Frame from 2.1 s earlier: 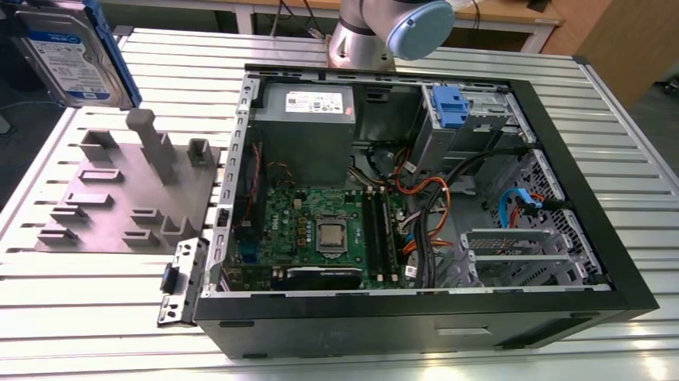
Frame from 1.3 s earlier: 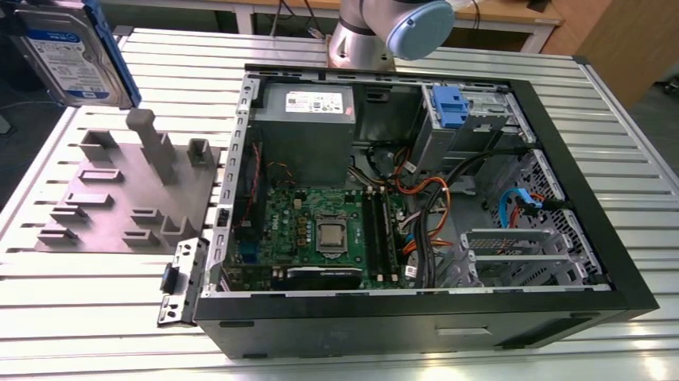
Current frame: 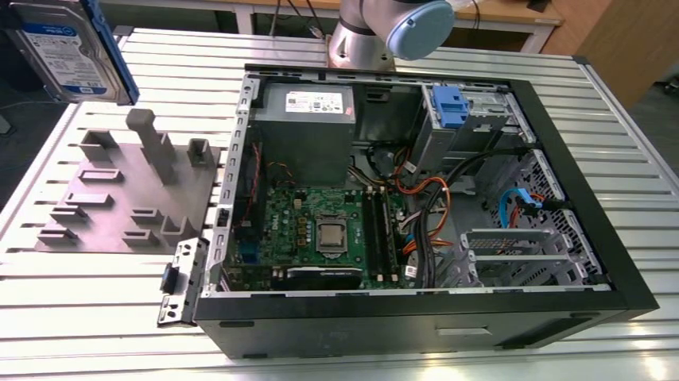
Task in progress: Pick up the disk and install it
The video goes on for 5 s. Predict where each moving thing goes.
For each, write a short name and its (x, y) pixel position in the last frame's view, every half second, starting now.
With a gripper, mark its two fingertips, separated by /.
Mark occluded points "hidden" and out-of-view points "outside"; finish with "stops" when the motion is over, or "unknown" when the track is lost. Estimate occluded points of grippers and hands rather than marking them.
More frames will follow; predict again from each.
hard disk in blue caddy: (69, 45) (69, 44) (68, 43) (67, 42) (67, 41) (66, 40) (65, 38) (64, 36) (63, 35) (62, 32) (60, 30)
gripper: (31, 17)/(19, 30) (30, 16)/(18, 28) (29, 14)/(17, 26) (29, 13)/(16, 25) (28, 12)/(15, 24) (27, 11)/(15, 24) (26, 9)/(14, 22) (25, 6)/(12, 19) (24, 6)/(11, 18) (22, 2)/(8, 14) outside/(7, 12)

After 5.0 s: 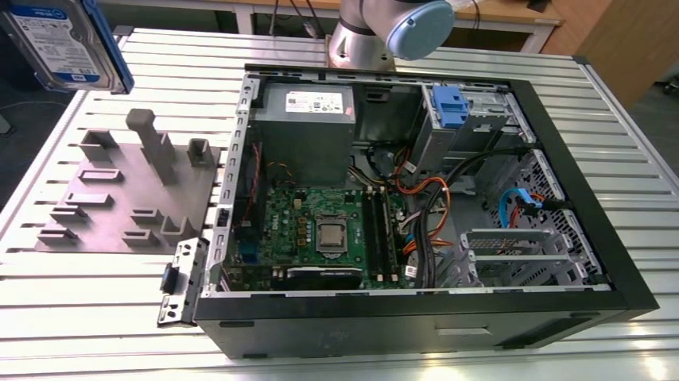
hard disk in blue caddy: (60, 30) (60, 28) (59, 26) (57, 24) (56, 22) (55, 20) (54, 16) (51, 12) (48, 8) (44, 3) (41, 0)
gripper: outside/(7, 12) outside/(5, 9) outside/(4, 7) outside/(1, 3) outside/(1, 3) outside outside outside outside outside outside

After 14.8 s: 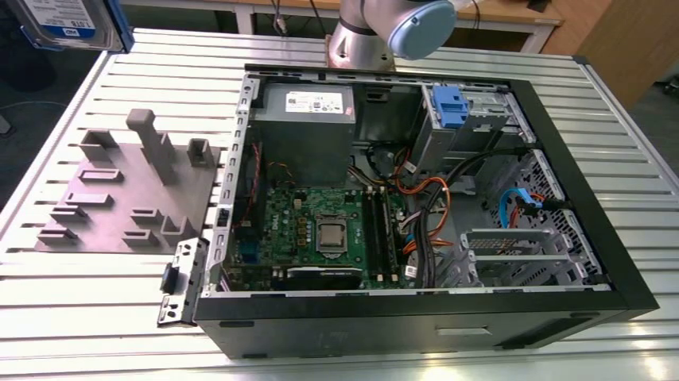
hard disk in blue caddy: (56, 0) (63, 0) (68, 0) (70, 0) (70, 0) (73, 0) (76, 0) (80, 0) (83, 0) stops

